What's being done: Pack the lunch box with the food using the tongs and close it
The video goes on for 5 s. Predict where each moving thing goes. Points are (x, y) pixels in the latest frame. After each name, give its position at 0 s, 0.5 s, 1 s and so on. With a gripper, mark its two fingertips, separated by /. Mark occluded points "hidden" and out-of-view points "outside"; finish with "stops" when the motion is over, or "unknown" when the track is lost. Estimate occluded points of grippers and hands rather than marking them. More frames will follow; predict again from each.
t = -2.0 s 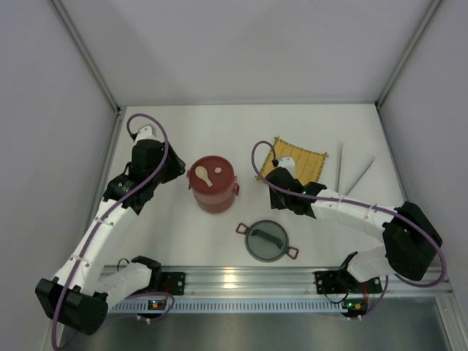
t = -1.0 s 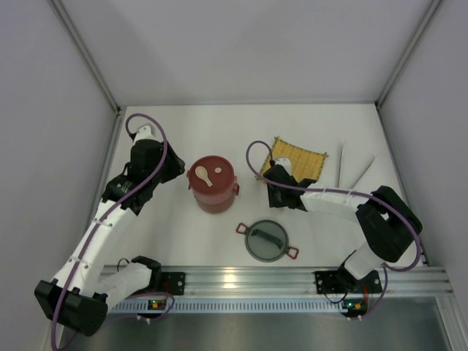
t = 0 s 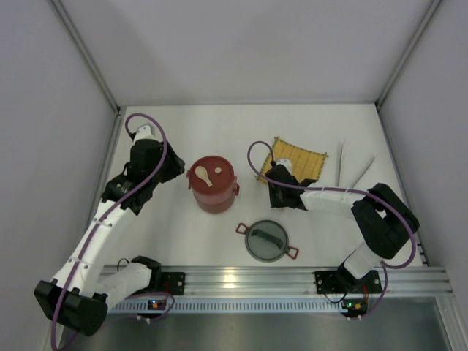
robot's right gripper: (273, 201)/(279, 200) (272, 202)/(275, 201) (274, 201)/(275, 200) (270, 191)/(273, 191) (275, 208)/(279, 207) stops

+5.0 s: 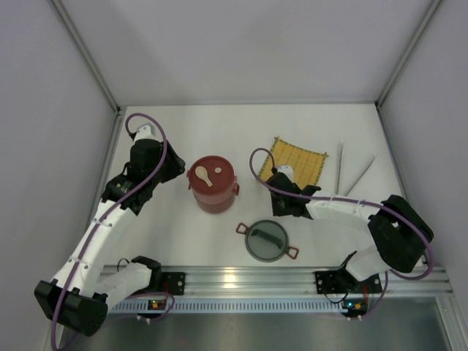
small beige utensil handle: hidden (275, 205) (275, 205) (275, 205) (275, 205) (276, 205) hidden hidden hidden (231, 171) (227, 173)
robot's right gripper: (275, 209)/(280, 208) (269, 201)/(275, 201) (271, 204)/(278, 203) (272, 203)/(275, 203) (272, 203)/(274, 203) (274, 203)/(276, 203) (272, 195)/(274, 195) (264, 174)/(266, 174) (241, 160)/(243, 160) (226, 169)/(228, 168) (222, 171)/(224, 171)

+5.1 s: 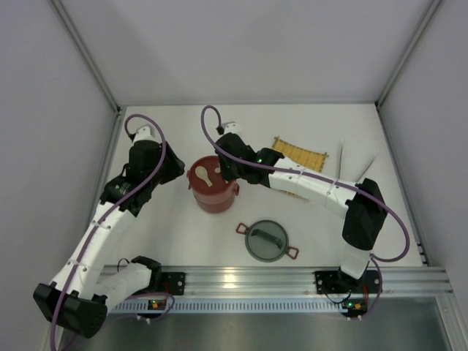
robot's left gripper: (172, 168)/(183, 164) (172, 168)/(183, 164) (172, 168)/(183, 164) (174, 171)/(185, 166) (182, 180)/(194, 178) (217, 200)/(229, 203) (222, 196)/(234, 199) (239, 211)/(250, 216) (255, 228)/(267, 229) (259, 233)/(271, 230) (257, 234)/(270, 228)
robot's right gripper: (222, 171)/(224, 171) (219, 169)/(226, 168) (238, 163)/(246, 162) (279, 199)/(287, 198) (280, 215)/(289, 214) (292, 211)/(304, 211) (286, 216)/(299, 214) stops

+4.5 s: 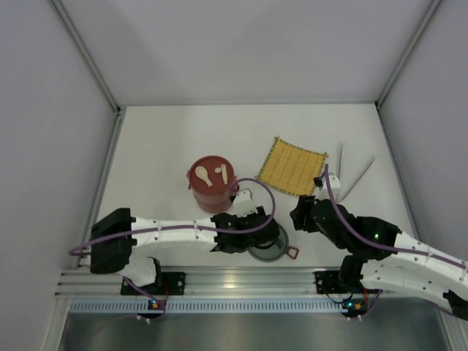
grey transparent lid with red latches: (267, 241) (267, 241) (267, 241) (267, 241) (267, 241) (266, 241) (265, 234) (251, 209) (228, 175) (208, 147) (207, 158)
robot's left gripper: (259, 234)/(271, 230) (256, 233)/(269, 227) (230, 196)/(248, 189) (181, 166)/(201, 158) (175, 165)/(196, 157) (172, 165)/(193, 157) (170, 165)/(192, 157) (168, 165)/(190, 157) (169, 164)/(192, 157) (160, 155)/(181, 148) (155, 152)/(177, 145)
robot's right gripper: (292, 212)/(305, 210) (289, 216)/(302, 213) (274, 228)/(286, 222) (264, 232)/(275, 222) (262, 238)/(270, 228) (261, 241)/(268, 232) (265, 238)/(269, 234) (265, 202)/(270, 198) (234, 152)/(237, 145) (208, 147)/(210, 141) (207, 158)/(208, 152)

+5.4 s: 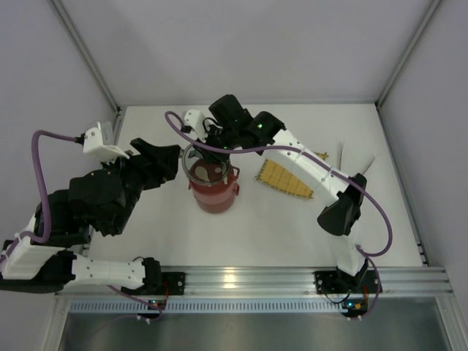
grey transparent lid with red latches: (206, 164) (206, 167) (208, 168) (209, 169) (211, 170) stops
robot's left gripper: (155, 152)/(177, 145) (152, 153)/(174, 146) (152, 154)/(173, 147) (152, 154)/(174, 147) (153, 154)/(174, 147) (154, 155)/(175, 148) (154, 155)/(175, 148) (154, 155)/(175, 148) (154, 156)/(175, 149) (155, 157)/(175, 150) (162, 162)/(184, 155)
robot's right gripper: (205, 162)/(207, 156) (204, 165)/(206, 160) (207, 168)/(209, 163) (207, 168)/(209, 163) (207, 168)/(209, 163) (209, 171)/(212, 165) (210, 171)/(212, 166) (209, 171)/(211, 166) stops

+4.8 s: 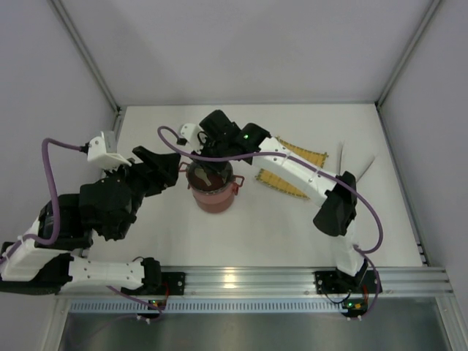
robot's left gripper: (157, 160)/(178, 153) (169, 167)/(193, 161) (169, 169)/(193, 162) (169, 175)/(192, 167) (166, 167)/(190, 157) (158, 156)/(182, 146) (153, 156)/(173, 144) (158, 162)/(176, 150) (162, 172)/(178, 161) (165, 179)/(180, 168) (167, 178)/(182, 167)

